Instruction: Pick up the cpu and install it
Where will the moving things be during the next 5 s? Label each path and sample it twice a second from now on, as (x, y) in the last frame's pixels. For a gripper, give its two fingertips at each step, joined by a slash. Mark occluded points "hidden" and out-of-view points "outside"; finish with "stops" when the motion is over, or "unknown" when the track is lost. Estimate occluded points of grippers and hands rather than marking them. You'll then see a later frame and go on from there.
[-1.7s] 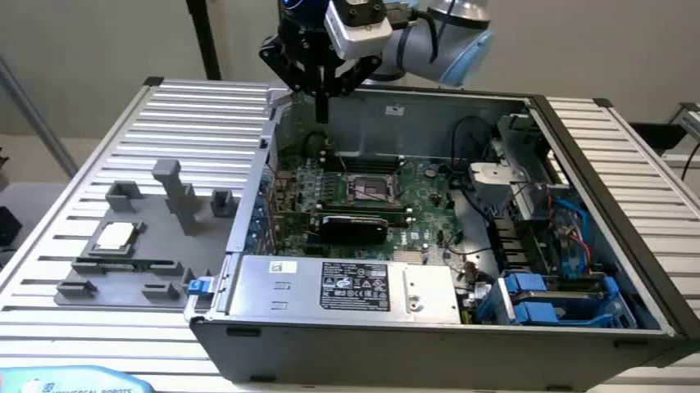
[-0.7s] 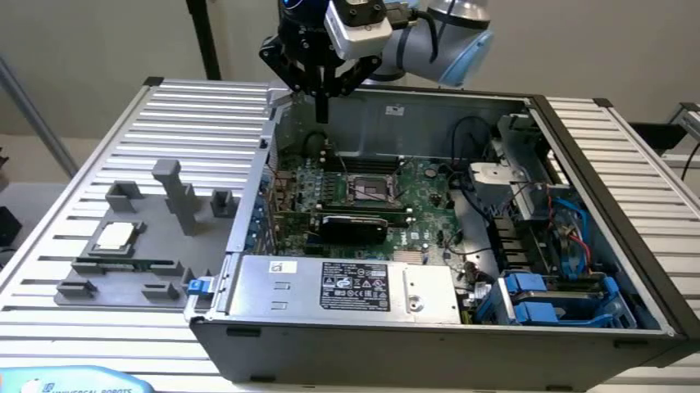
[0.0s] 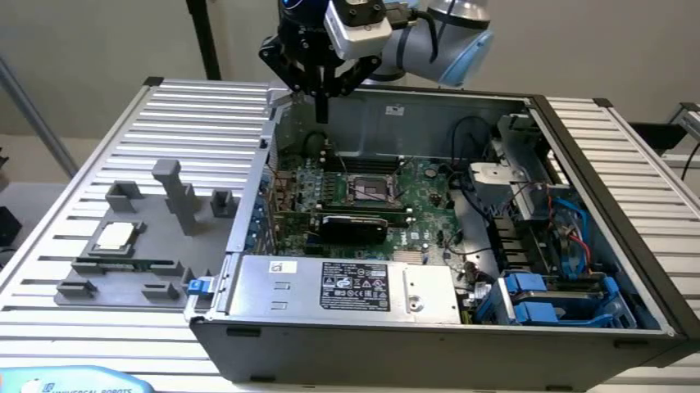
gripper: (324, 120)/(323, 120) (315, 122)/(315, 122) (296, 123)/(296, 123) (277, 124)/(277, 124) (258, 124)/(257, 124) (238, 124)/(238, 124) (219, 123)/(218, 123) (199, 123)/(199, 123) (179, 123)/(179, 123) (159, 122)/(159, 122) (139, 122)/(139, 122)

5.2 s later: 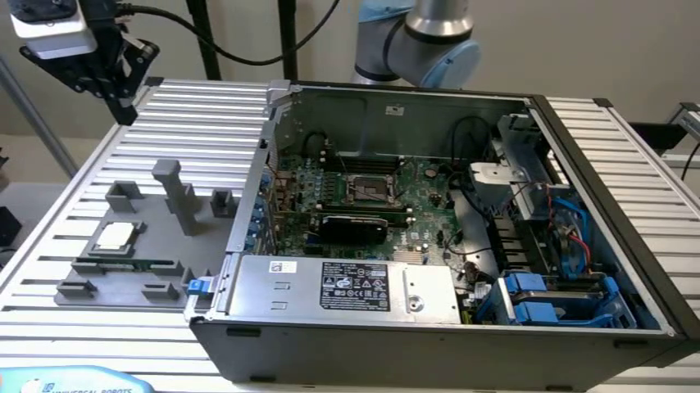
gripper: (132, 122)/(131, 122) (112, 123)/(112, 123) (93, 124)/(92, 124) (76, 127)/(75, 127) (68, 130)/(67, 130) (65, 133)/(65, 133) (65, 133)/(64, 133) (65, 133)/(64, 133) (65, 133)/(64, 133) (73, 133)/(56, 132) (81, 132)/(46, 131)

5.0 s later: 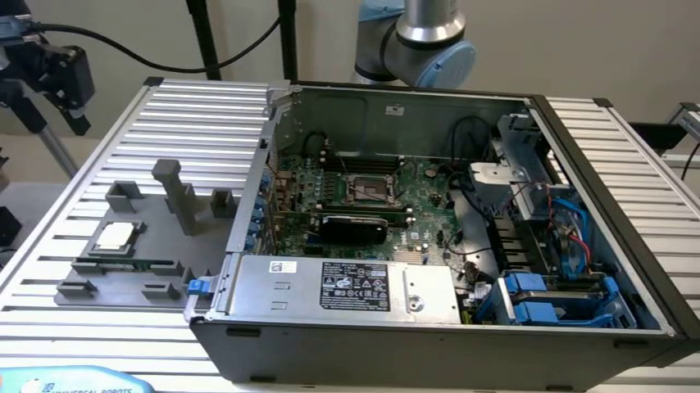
gripper: (81, 132)/(46, 131) (88, 134)/(41, 132) (91, 141)/(45, 139) (94, 147)/(49, 145) (98, 153)/(52, 151) (101, 158)/(56, 157) (103, 164)/(59, 162) (106, 169)/(63, 167) (109, 174)/(66, 173) (112, 180)/(70, 178) (115, 185)/(73, 183)

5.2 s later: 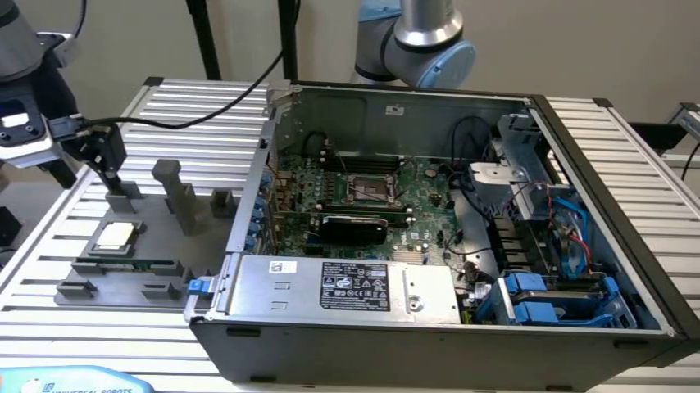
gripper: (115, 187)/(74, 186) (117, 193)/(76, 191) (119, 199)/(79, 197) (122, 204)/(81, 203) (124, 209)/(85, 207) (127, 213)/(87, 212) (129, 217)/(90, 216) (131, 222)/(93, 220) (133, 226)/(95, 224) (134, 230)/(97, 228) (136, 233)/(99, 232)

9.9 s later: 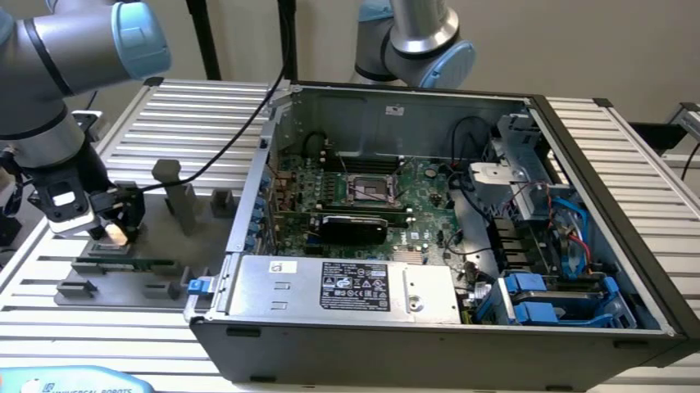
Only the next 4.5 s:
square silver CPU: (115, 236) (115, 236) (115, 236) (114, 235) (111, 230) (106, 223) (99, 213) (91, 202) (83, 191) (76, 180)
gripper: (136, 237)/(100, 236) (134, 238)/(103, 237) (133, 238)/(103, 237) (133, 238)/(103, 237) (131, 235)/(101, 234) (126, 226)/(95, 225) (120, 216)/(88, 216) (113, 206)/(80, 205) (107, 195)/(72, 194) (101, 183)/(66, 182)

